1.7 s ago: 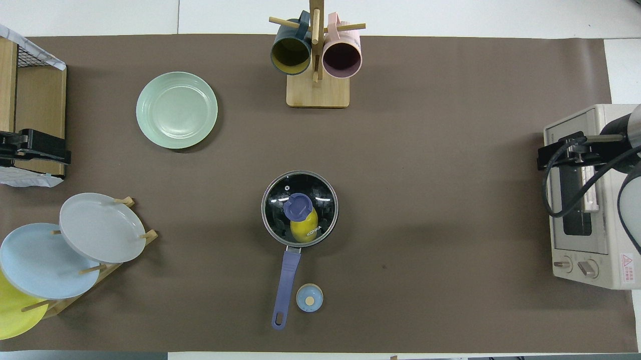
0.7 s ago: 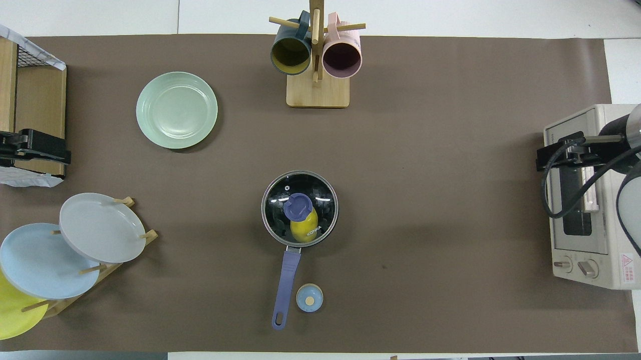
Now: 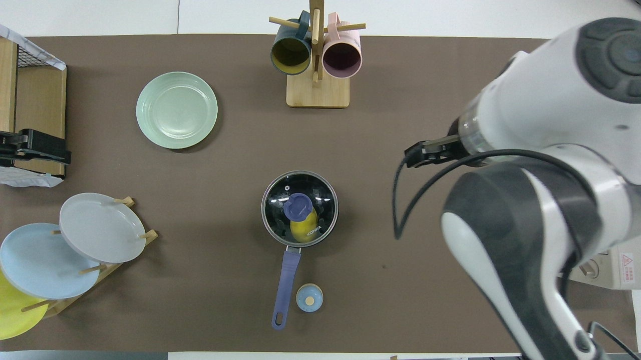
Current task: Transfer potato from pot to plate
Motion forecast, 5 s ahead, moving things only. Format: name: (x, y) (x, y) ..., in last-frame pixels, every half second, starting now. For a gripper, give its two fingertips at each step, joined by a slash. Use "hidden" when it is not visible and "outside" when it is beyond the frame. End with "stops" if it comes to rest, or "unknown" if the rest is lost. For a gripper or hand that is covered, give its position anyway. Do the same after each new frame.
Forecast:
glass lid with blue knob: (299, 208) hidden hidden hidden hidden (322, 180) (395, 171) (473, 162) (479, 172) (487, 176) (487, 177)
robot's left gripper: (63, 156)/(6, 159) (63, 156)/(6, 159) (64, 157)/(7, 160) (61, 157)/(4, 161) (60, 157)/(3, 161) (61, 157)/(4, 161) (164, 158)/(112, 169) (283, 182)/(239, 188) (310, 195)/(272, 200) (315, 204)/(279, 211) (320, 209)/(285, 217)
robot's right gripper: (425, 157)/(377, 165) (322, 189)/(280, 196) (320, 197)/(280, 205) (318, 203)/(280, 211) (312, 204)/(286, 209) (368, 156)/(340, 163) (486, 137)/(460, 147) (486, 154)/(464, 165) (493, 164)/(471, 175) (499, 169)/(477, 180) (534, 151)/(497, 165)

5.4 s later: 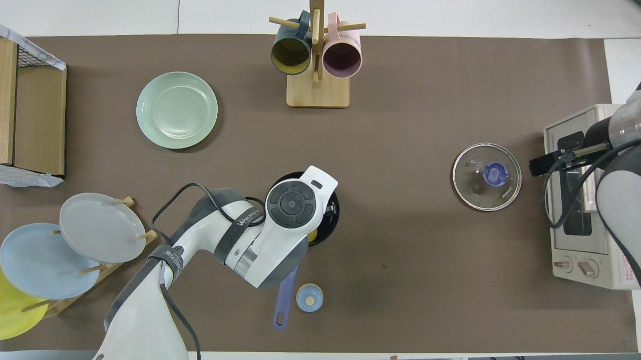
yellow potato: (303, 223) hidden (303, 222) (267, 199) (157, 131) (166, 121) (175, 122) stops
robot's left gripper: (321, 210)/(286, 218) (320, 213)/(295, 218) (315, 214)/(292, 219) (236, 162)/(206, 170) (148, 106)/(121, 110) (180, 112)/(157, 114) (184, 115)/(156, 117) (130, 97)/(85, 101) (70, 151)/(13, 157) (88, 167)/(34, 172) (84, 158)/(30, 163)
robot's right gripper: (578, 158)/(531, 170) (584, 164)/(534, 173) (582, 161)/(532, 170) (590, 161)/(539, 169) (588, 162)/(538, 169) (591, 161)/(540, 169) stops

